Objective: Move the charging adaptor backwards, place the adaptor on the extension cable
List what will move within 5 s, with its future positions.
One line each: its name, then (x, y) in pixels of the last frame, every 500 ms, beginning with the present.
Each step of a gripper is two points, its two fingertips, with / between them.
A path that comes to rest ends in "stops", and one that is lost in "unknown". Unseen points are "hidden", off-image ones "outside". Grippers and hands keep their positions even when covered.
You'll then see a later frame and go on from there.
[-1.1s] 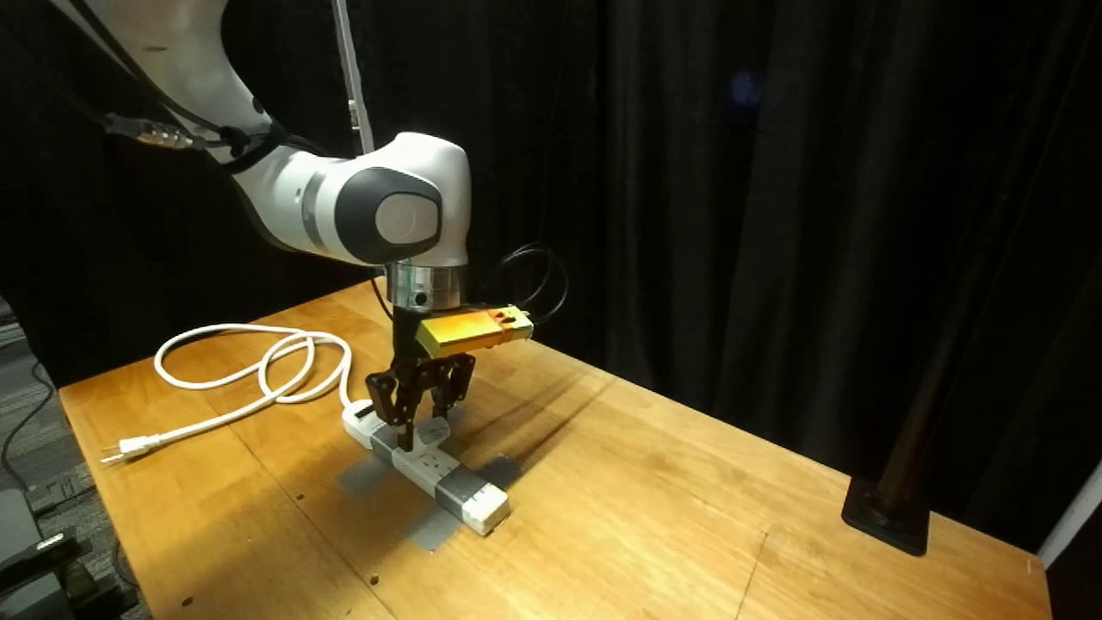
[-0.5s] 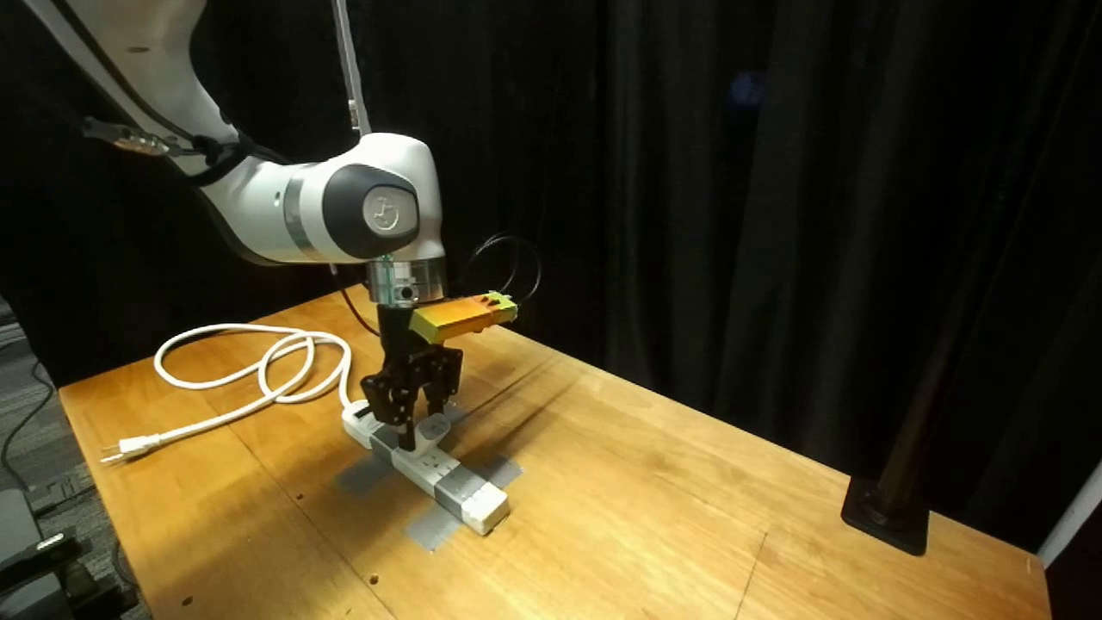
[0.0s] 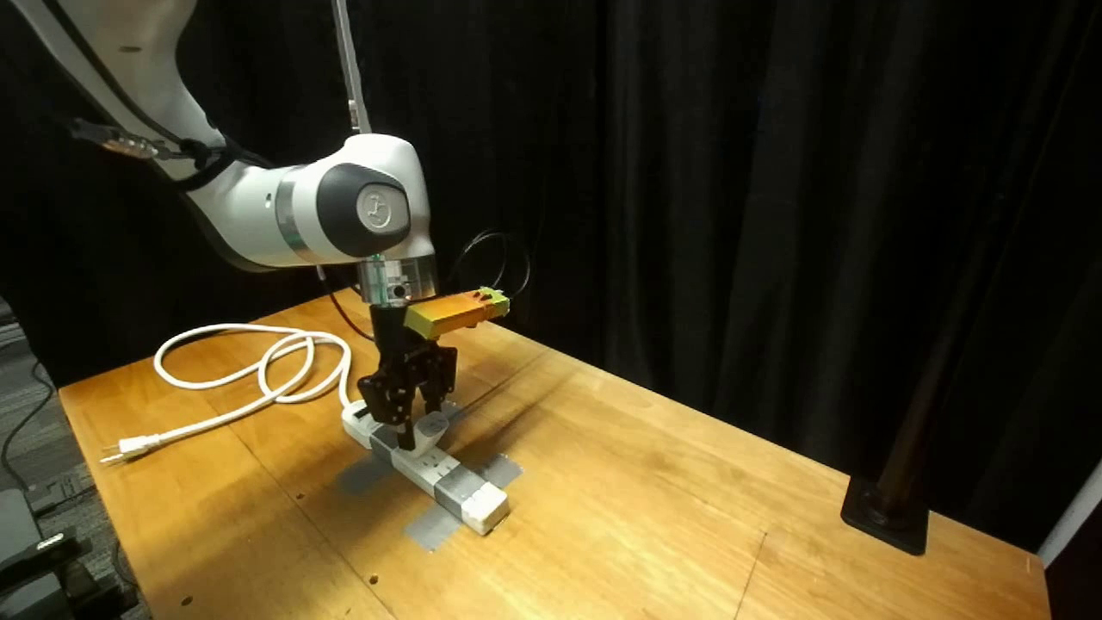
gripper: (434, 433)/(409, 449) (433, 432)/(408, 449) (431, 431)/(406, 448) (415, 431)/(389, 449) (372, 468)/(340, 486) (361, 453)/(329, 469) (348, 370)/(316, 386) (383, 347)/(349, 362) (404, 372)/(372, 386) (418, 390)/(393, 400) (418, 397)/(410, 401)

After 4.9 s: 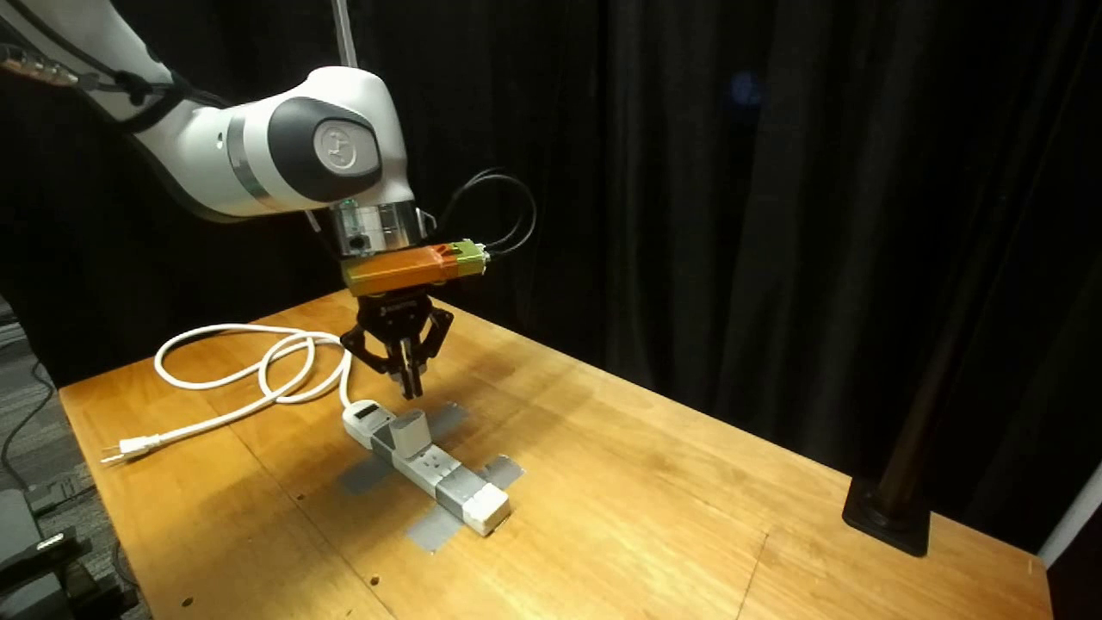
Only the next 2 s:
gripper: (418, 396)/(410, 399) (414, 417)/(405, 420) (412, 423)/(403, 426) stops

